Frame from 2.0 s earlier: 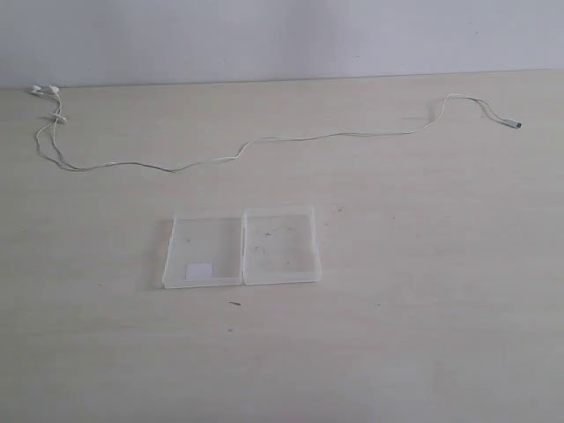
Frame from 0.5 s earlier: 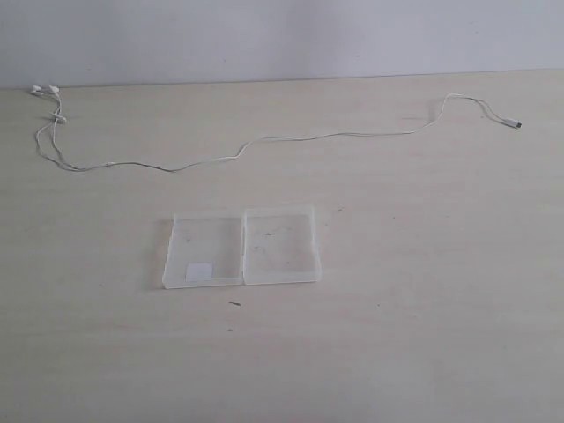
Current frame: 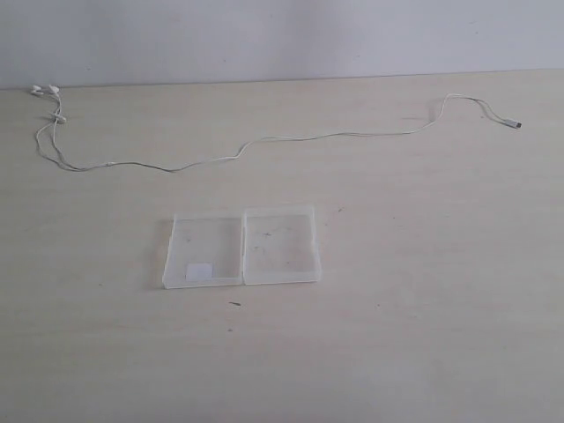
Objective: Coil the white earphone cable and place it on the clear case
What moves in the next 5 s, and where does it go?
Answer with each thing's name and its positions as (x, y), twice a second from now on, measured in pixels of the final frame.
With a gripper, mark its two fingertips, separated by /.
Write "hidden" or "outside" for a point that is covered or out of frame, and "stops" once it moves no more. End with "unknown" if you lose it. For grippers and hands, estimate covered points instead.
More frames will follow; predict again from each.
robot's left gripper: outside outside outside (1, 106)/(1, 106) (139, 173)/(139, 173) (154, 134)/(154, 134) (183, 61)/(183, 62) (247, 113)/(247, 115) (241, 127)/(248, 153) (230, 145)/(240, 169) (229, 154)/(237, 173)

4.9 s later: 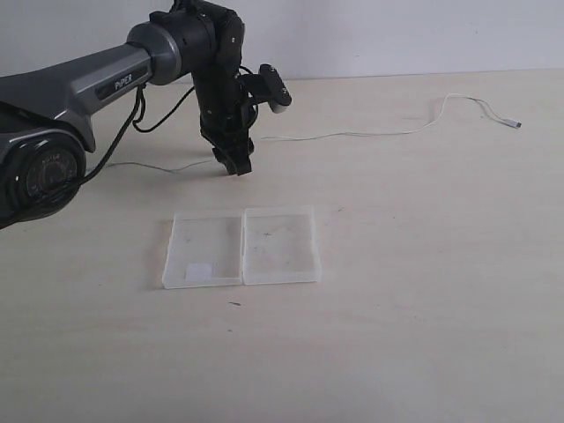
white earphone cable: (240, 152) (238, 130) (241, 108) (251, 102) (238, 119) (232, 119) (251, 119) (270, 123) (265, 123) (253, 123) (253, 115)
robot's left gripper: (228, 152)/(238, 175) (230, 161)/(230, 162) (239, 45)/(240, 46) (242, 48)/(243, 49) (193, 60)/(193, 61) outside outside outside outside outside outside

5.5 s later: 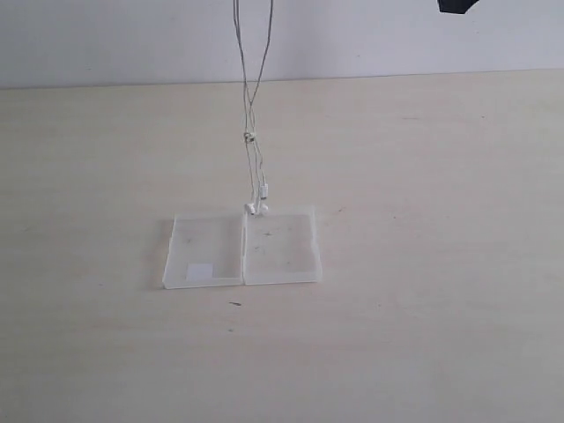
white earphone cable: (254, 108) (252, 112) (253, 120) (255, 133) (252, 138) (249, 140) (249, 134) (261, 122) (294, 103) (301, 104) (298, 85)
robot's right gripper: outside (357, 18)/(363, 8) (256, 50)/(266, 19) (195, 35)/(208, 1) (191, 35)/(202, 13) (199, 24)/(200, 24) (199, 22)/(200, 22) (217, 7)/(217, 7) outside outside outside

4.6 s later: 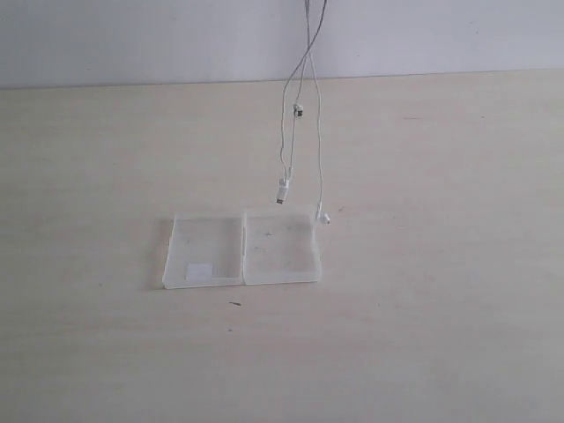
white earphone cable: (301, 106) (298, 84) (299, 78) (303, 76) (309, 78) (312, 82) (309, 88) (306, 94) (289, 102) (283, 114) (274, 111)
robot's left gripper: outside (158, 11)/(159, 11) (171, 103)/(181, 107) (159, 88)/(217, 103) (184, 25)/(235, 55) (205, 15)/(244, 53) (243, 5)/(266, 63) outside/(250, 14) outside/(229, 16) outside/(223, 19) outside/(261, 41)

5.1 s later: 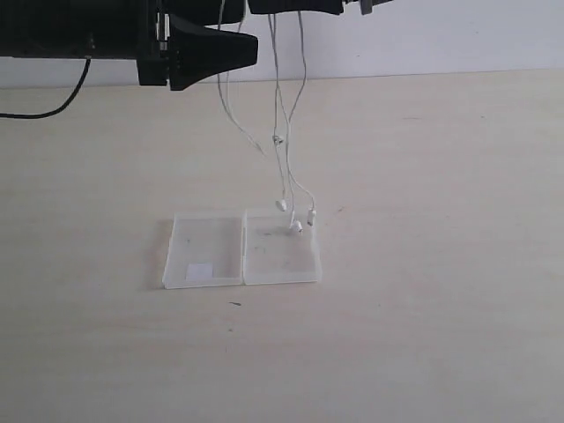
white earphone cable: (272, 110) (263, 123) (271, 123) (270, 127) (273, 130) (270, 122) (271, 122) (264, 114) (235, 100) (228, 97) (226, 98)
robot's left gripper: (251, 7)/(264, 48) (262, 33)/(275, 71) (292, 62)/(300, 106) (321, 75)/(330, 121) (322, 94)/(326, 113) (321, 100)/(321, 100) (322, 97)/(322, 97) (319, 88)/(319, 89) (279, 60)/(279, 60) (275, 22)/(275, 21) (271, 43)/(271, 43)
robot's right gripper: (242, 2)/(242, 2) outside outside outside outside outside outside outside outside (269, 61)/(279, 53) (227, 112)/(239, 98)

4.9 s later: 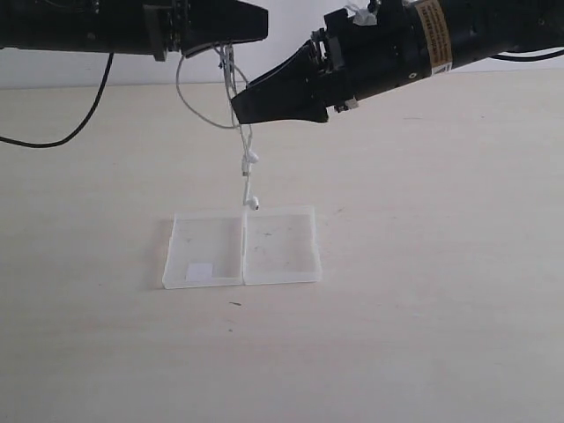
white earphone cable: (229, 95) (211, 108) (214, 125) (208, 140) (203, 152) (207, 152) (211, 143) (210, 143) (216, 129) stops
robot's left gripper: (276, 25)/(276, 25) (260, 73)/(261, 73) (257, 92)/(257, 92) (246, 138)/(246, 138) (239, 143)/(239, 143) (249, 132)/(249, 132) (256, 113)/(256, 113) (256, 112)/(256, 112) (259, 84)/(259, 84) stops
robot's right gripper: (227, 113)/(239, 98) (265, 66)/(279, 56) (283, 48)/(299, 41) (284, 48)/(300, 41) (284, 48)/(300, 41) (283, 48)/(300, 41) (283, 47)/(300, 42) (283, 47)/(300, 42) (281, 48)/(294, 49) (280, 65)/(291, 67) (282, 97)/(292, 94)

